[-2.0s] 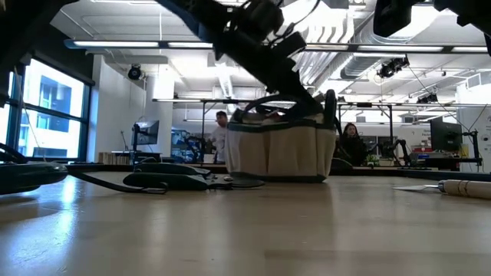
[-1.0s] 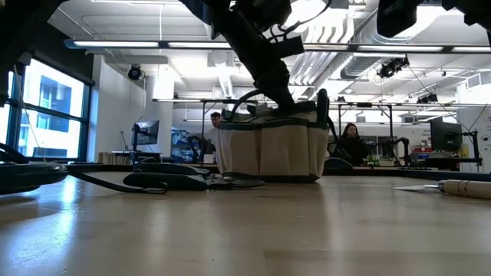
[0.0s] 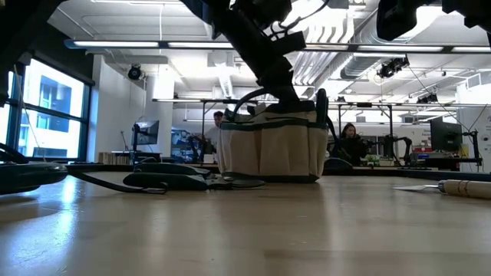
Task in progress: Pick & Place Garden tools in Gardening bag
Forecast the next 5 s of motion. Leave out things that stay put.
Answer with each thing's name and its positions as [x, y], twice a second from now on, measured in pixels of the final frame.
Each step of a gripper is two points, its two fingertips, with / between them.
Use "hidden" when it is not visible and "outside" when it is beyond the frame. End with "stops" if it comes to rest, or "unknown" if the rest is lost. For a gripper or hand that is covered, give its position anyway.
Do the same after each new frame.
beige and green gardening bag: [273, 143] [273, 143] [273, 143] [273, 143] [273, 143] [273, 143] [273, 143] [272, 143] [282, 140] [289, 138] [289, 137]
robot's left gripper: [297, 105]/[300, 108] [284, 70]/[288, 74] [226, 76]/[224, 78] [201, 73]/[199, 79] [200, 90]/[202, 95] [219, 104]/[225, 106] [235, 134]/[241, 133] [245, 135]/[250, 130] [252, 131]/[256, 123] [239, 137]/[242, 132] [221, 125]/[224, 123]
robot's right gripper: outside outside outside outside/[374, 0] [363, 50]/[349, 71] [341, 82]/[331, 98] [311, 121]/[312, 125] [309, 130]/[316, 131] [315, 138]/[323, 136] [316, 139]/[324, 136] [329, 142]/[336, 138]

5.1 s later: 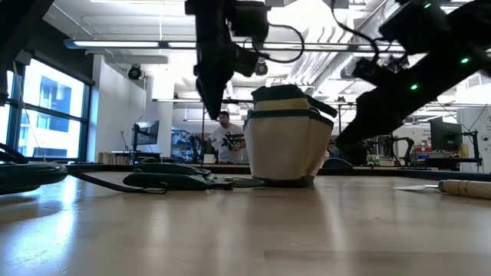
dark-handled pruning shears: [189, 178] [189, 178] [189, 178] [189, 178] [189, 178] [189, 178] [189, 178] [186, 179] [180, 179] [165, 163] [172, 103]
robot's left gripper: [213, 120]/[215, 117] [186, 103]/[181, 99] [196, 99]/[184, 100] [178, 126]/[165, 126] [165, 136]/[156, 133] [165, 155]/[161, 156] [161, 177]/[156, 179] [160, 180]/[155, 182] [157, 181]/[155, 182] [143, 161]/[142, 162] [168, 93]/[165, 95]
robot's right gripper: [337, 141]/[343, 138] [355, 110]/[356, 116] [365, 105]/[363, 112] [365, 105]/[363, 112] [362, 100]/[360, 108] [362, 97]/[359, 106] [362, 98]/[360, 107] [362, 97]/[359, 107] [362, 97]/[359, 107] [372, 83]/[362, 97] [376, 79]/[364, 93]

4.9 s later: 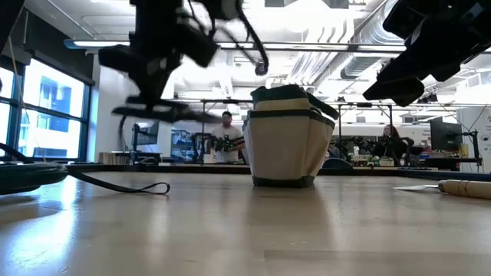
dark-handled pruning shears: [164, 112] [201, 73] [227, 59] [250, 64] [248, 78] [254, 80] [258, 86] [262, 91] [262, 92] [262, 97] [265, 94]
robot's left gripper: [157, 103]/[155, 105] [194, 58]/[191, 61] [232, 28]/[228, 32] [248, 42]/[244, 45] [249, 52]/[246, 55] [254, 60]/[250, 63] [261, 62]/[257, 65] [260, 64]/[257, 67] [260, 66]/[257, 68] [262, 70]/[258, 73] [265, 64]/[261, 67]
robot's right gripper: [376, 79]/[364, 94] [388, 53]/[369, 73] [399, 36]/[376, 59] [398, 33]/[375, 56] [399, 38]/[376, 60] [399, 38]/[376, 60] [400, 40]/[377, 62] [401, 42]/[377, 64] [401, 43]/[377, 64] [402, 48]/[379, 68] [405, 51]/[382, 72]

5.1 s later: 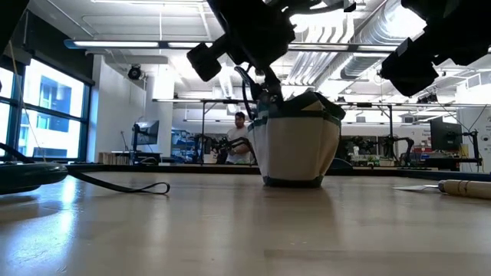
beige and green gardening bag: [296, 140] [298, 139] [300, 138] [302, 137] [302, 139] [302, 141] [305, 142] [310, 141] [314, 140] [317, 140] [319, 140]
dark-handled pruning shears: [265, 93] [271, 90] [276, 88] [281, 85] [282, 90] [284, 94] [290, 92] [300, 87] [309, 84] [315, 81] [319, 81]
robot's left gripper: [266, 63]/[261, 67] [265, 75]/[261, 78] [268, 71]/[263, 75] [281, 55]/[276, 60] [286, 69]/[280, 73] [288, 69]/[280, 74] [293, 69]/[286, 75] [304, 56]/[297, 63] [309, 54]/[303, 61] [310, 54]/[304, 61] [314, 52]/[307, 59]
robot's right gripper: [407, 50]/[383, 71] [407, 50]/[383, 71] [408, 50]/[383, 71] [404, 54]/[381, 74] [406, 59]/[383, 78] [389, 65]/[372, 80] [389, 64]/[373, 80] [390, 67]/[373, 82] [393, 77]/[376, 91] [352, 48]/[347, 62] [335, 48]/[331, 65]

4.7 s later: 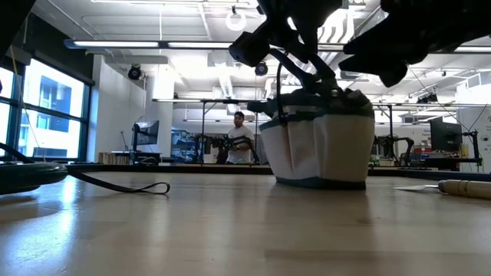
beige and green gardening bag: [318, 140] [320, 140] [320, 140] [321, 140] [321, 140] [321, 140] [322, 140] [323, 140] [324, 140] [328, 138] [328, 137]
dark-handled pruning shears: [317, 81] [320, 81] [321, 81] [321, 82] [324, 80] [325, 80] [325, 80] [326, 80] [327, 80] [344, 56] [358, 42]
robot's left gripper: [313, 52]/[306, 59] [314, 51]/[308, 58] [316, 52]/[310, 59] [315, 53]/[309, 60] [316, 52]/[310, 60] [318, 51]/[312, 59] [316, 48]/[309, 55] [322, 38]/[311, 53] outside/[289, 16] outside [244, 2]/[251, 8]
robot's right gripper: [343, 50]/[339, 64] [330, 51]/[327, 69] [323, 54]/[318, 72] [309, 57]/[305, 74] [310, 68]/[307, 78] [310, 75]/[309, 77] [311, 77]/[310, 80] [311, 79]/[310, 82] [314, 77]/[313, 78] [331, 53]/[330, 55] [347, 32]/[346, 34]

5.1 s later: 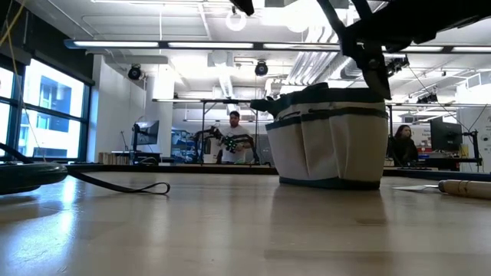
dark-handled pruning shears: [360, 40] [351, 44] [343, 60] [338, 71] [341, 75] [338, 91] [337, 103] [338, 107] [348, 107] [359, 110] [364, 113]
robot's left gripper: [245, 12]/[251, 16] [245, 36]/[249, 36] [239, 77]/[238, 71] [253, 109]/[252, 97] [251, 111]/[248, 100] [252, 110]/[249, 97] [251, 109]/[247, 95] stops
robot's right gripper: [345, 32]/[344, 34] [335, 36]/[334, 37] [334, 56]/[333, 57] [325, 62]/[324, 63] [328, 72]/[327, 73] [333, 88]/[332, 89] [328, 105]/[328, 106] [329, 106]/[329, 108] [332, 105]/[334, 107] [347, 87]/[354, 86] [350, 88]/[360, 86]

